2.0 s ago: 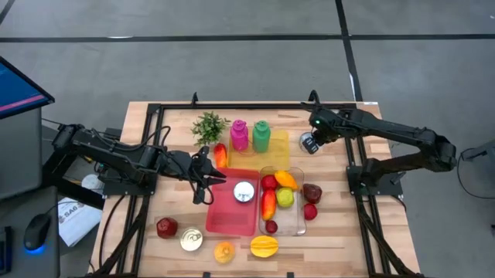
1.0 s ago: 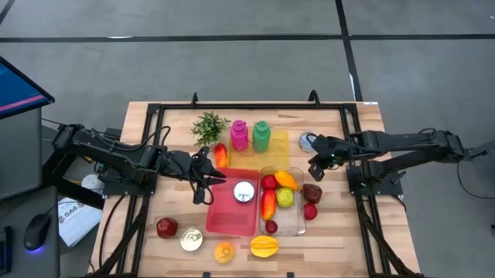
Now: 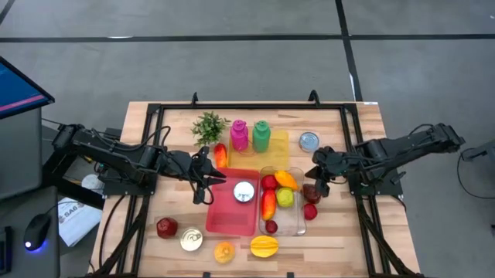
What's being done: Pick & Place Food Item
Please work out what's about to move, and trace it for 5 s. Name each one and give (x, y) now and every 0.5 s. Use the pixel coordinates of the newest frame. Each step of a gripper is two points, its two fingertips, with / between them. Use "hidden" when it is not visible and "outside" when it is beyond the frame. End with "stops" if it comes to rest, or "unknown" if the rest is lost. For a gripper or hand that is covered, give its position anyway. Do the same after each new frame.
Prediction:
robot's right gripper: (306, 175)/(306, 175) (304, 181)/(304, 181) (304, 182)/(304, 182) (304, 182)/(304, 182) (303, 186)/(304, 177) (304, 191)/(305, 173) (307, 191)/(308, 172) (313, 189)/(317, 171) (313, 193)/(318, 175) stops

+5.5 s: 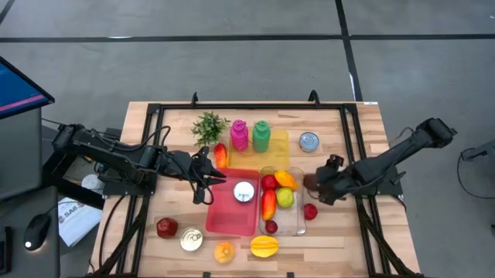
dark red apple: (313, 183) (313, 183) (313, 183) (312, 184) (311, 183) (310, 183) (304, 183) (292, 202) (286, 214) (284, 218) (284, 222)
robot's right gripper: (315, 188)/(320, 170) (315, 186)/(321, 169) (313, 190)/(318, 173) (311, 191)/(316, 174) (308, 192)/(313, 176) (310, 189)/(314, 175) (305, 186)/(308, 171) (294, 213)/(294, 196) (287, 223)/(287, 207) (287, 227)/(286, 209) (293, 230)/(290, 206)

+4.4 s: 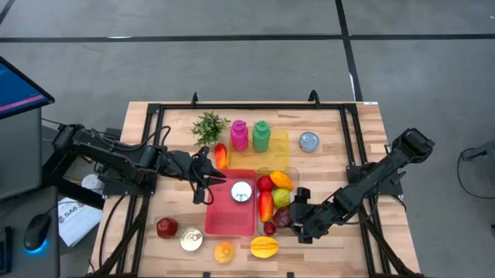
robot's right gripper: (286, 226)/(286, 209) (292, 232)/(290, 209) (305, 222)/(298, 198) (318, 218)/(313, 195) (323, 219)/(324, 198) (313, 216)/(316, 195) (311, 220)/(313, 199) (309, 221)/(311, 200) (308, 222)/(310, 202) (309, 221)/(310, 206) (310, 221)/(311, 207)

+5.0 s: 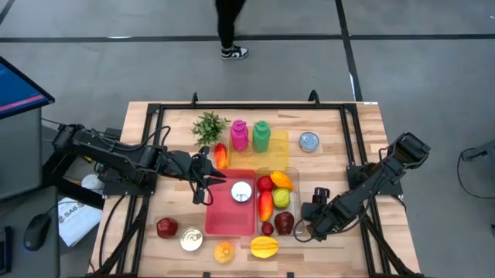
round red plum: hidden hidden hidden hidden (315, 188) (292, 196) (289, 192) (286, 187) (288, 187) stops
robot's right gripper: (310, 221)/(311, 207) (311, 221)/(313, 207) (315, 218)/(317, 203) (321, 208)/(324, 193) (316, 193)/(320, 179) (293, 204)/(293, 187) (281, 196)/(283, 180) (283, 194)/(286, 177) (284, 197)/(286, 176) (287, 204)/(288, 181) (295, 184)/(299, 164)

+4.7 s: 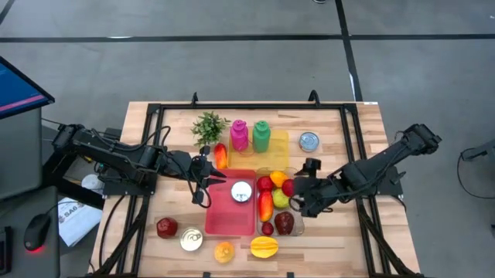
robot's left gripper: (226, 178)/(226, 181) (226, 178)/(226, 181) (226, 178)/(226, 181) (226, 172)/(227, 175) (225, 159)/(226, 162) (225, 159)/(226, 161) (225, 159)/(226, 162) (225, 159)/(226, 162) (228, 156)/(229, 158) (237, 153)/(238, 156) (224, 142)/(226, 143)
robot's right gripper: (292, 198)/(295, 176) (297, 177)/(302, 159) (300, 162)/(307, 146) (295, 154)/(304, 139) (298, 146)/(304, 134) (295, 148)/(296, 147) (284, 158)/(284, 158) (295, 153)/(295, 153) (306, 150)/(306, 150) (312, 149)/(312, 148) (312, 149)/(312, 148)

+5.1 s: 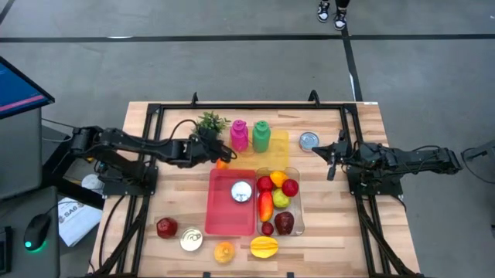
robot's left gripper: (222, 141)/(223, 142) (226, 150)/(226, 150) (225, 156)/(225, 156) (223, 159)/(223, 159) (221, 154)/(222, 154) (215, 148)/(224, 150) (212, 147)/(228, 151) (213, 147)/(227, 151) (212, 152)/(227, 153) (212, 153)/(226, 152) (212, 156)/(225, 156)

